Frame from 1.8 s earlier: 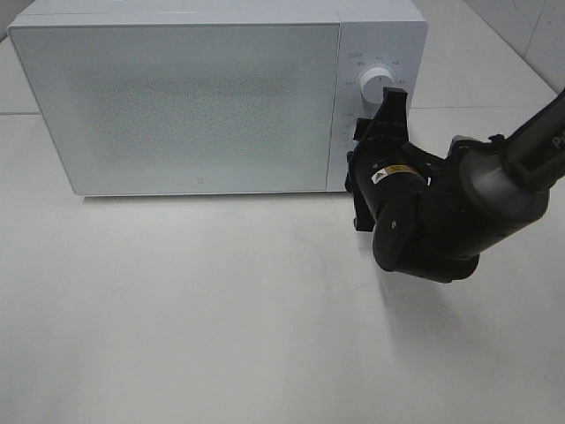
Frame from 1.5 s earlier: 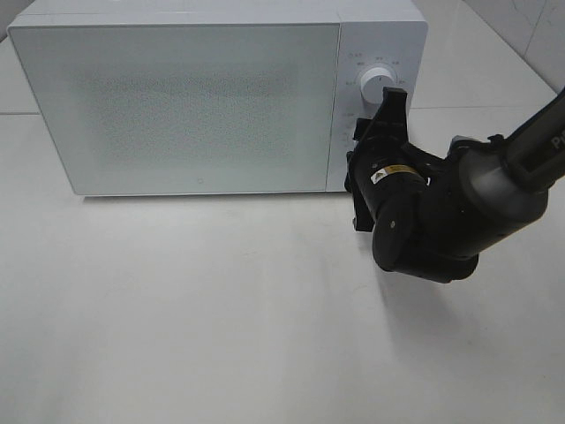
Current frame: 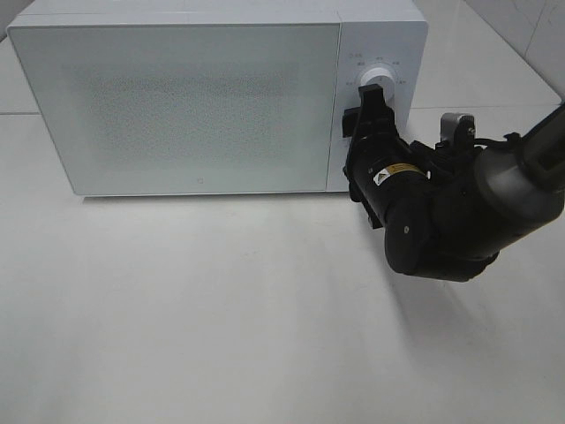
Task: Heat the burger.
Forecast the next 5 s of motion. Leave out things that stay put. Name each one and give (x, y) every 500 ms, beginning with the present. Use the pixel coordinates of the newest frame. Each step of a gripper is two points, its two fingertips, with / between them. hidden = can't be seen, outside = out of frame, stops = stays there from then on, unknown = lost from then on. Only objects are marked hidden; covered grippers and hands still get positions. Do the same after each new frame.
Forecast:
black robot gripper: (358, 117)/(374, 164) (332, 136)/(365, 159) (361, 196)/(375, 175) (438, 239)/(446, 198) (521, 256)/(543, 216) outside outside outside outside outside outside

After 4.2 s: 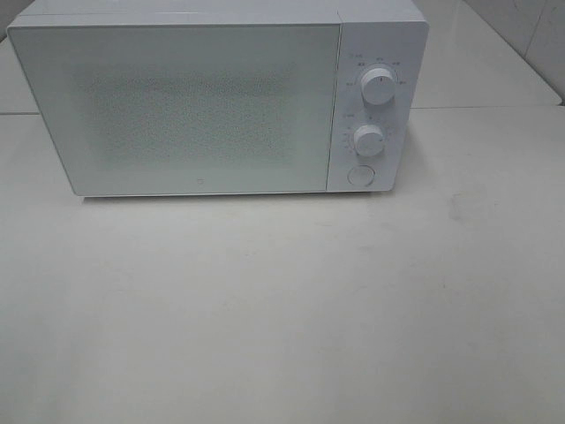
black robot gripper: outside outside outside outside outside (537, 131)/(521, 104) (500, 160)/(491, 140) (446, 181)/(450, 172) (392, 196)/(399, 193) (378, 192)/(385, 189) (396, 191)/(400, 195)

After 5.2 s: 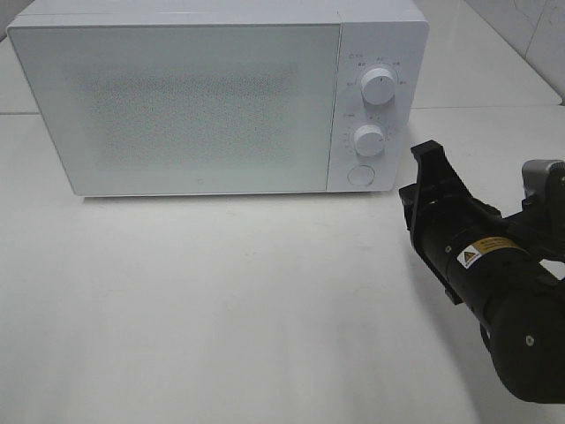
white microwave door: (185, 108) (185, 108) (185, 108) (185, 108) (185, 108) (185, 109) (169, 130) (143, 163) (128, 184) stops
black robot gripper: (405, 192)/(409, 199) (379, 187)/(380, 195) (373, 181)/(374, 189) (366, 176)/(367, 183) (360, 173)/(361, 180) (358, 171)/(358, 178) (358, 171)/(358, 178) (358, 171)/(359, 178) (361, 178)/(362, 185) (356, 193)/(359, 199) (341, 208)/(346, 211)

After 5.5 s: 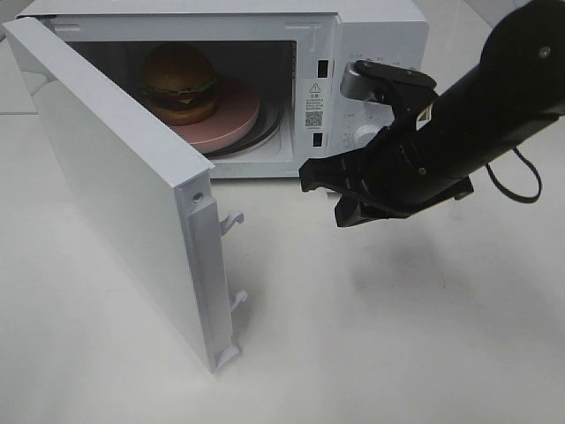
black robot gripper: (339, 223)/(344, 221) (367, 214)/(370, 212) (378, 207)/(380, 201) (357, 202)/(369, 195) (301, 188)/(324, 179) (266, 175)/(291, 160) (241, 168)/(267, 145) (224, 159)/(248, 133) (217, 152)/(234, 131) (222, 148)/(229, 136) (227, 147)/(230, 139)

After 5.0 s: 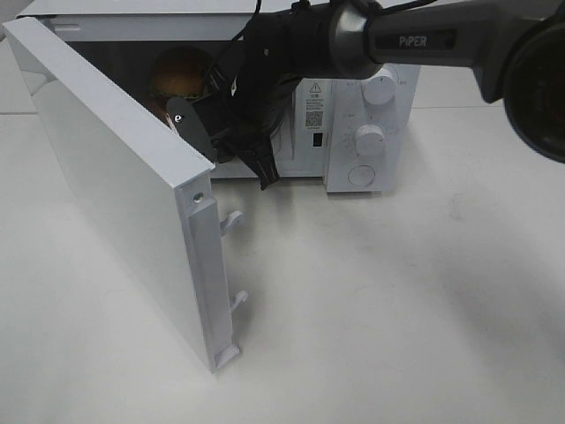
pink plate: (198, 115) (195, 128) (210, 134) (235, 152) (271, 167) (323, 179) (402, 186) (487, 192) (563, 183) (563, 190) hidden
burger: (184, 87) (179, 100) (195, 99) (219, 114) (253, 124) (303, 127) (384, 128) (472, 129) (563, 131) hidden hidden
black robot gripper: (228, 147)/(230, 140) (239, 153)/(241, 146) (263, 155)/(266, 148) (294, 170)/(296, 162) (335, 193)/(335, 184) (391, 229)/(385, 218) (462, 253)/(456, 239) (539, 274)/(531, 255) outside (563, 254)/(563, 238) (563, 283)/(563, 268)

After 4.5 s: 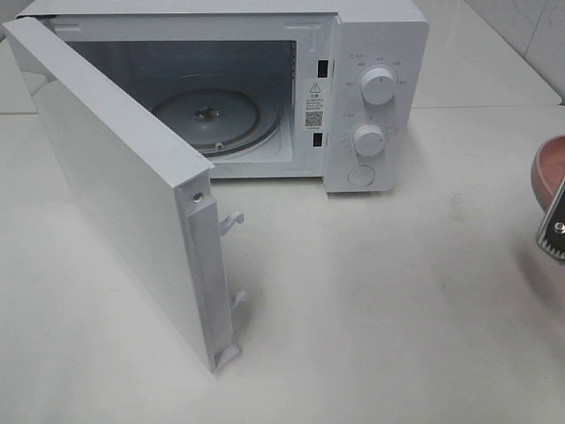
pink plate: (563, 190) hidden hidden hidden hidden (563, 287) stops
black robot gripper: (563, 254)/(563, 238) (563, 283)/(563, 268) (563, 305)/(563, 290) (563, 325)/(563, 311) (547, 328)/(563, 312) (534, 320)/(562, 300) (538, 303)/(563, 282) (546, 299)/(563, 274) outside outside outside

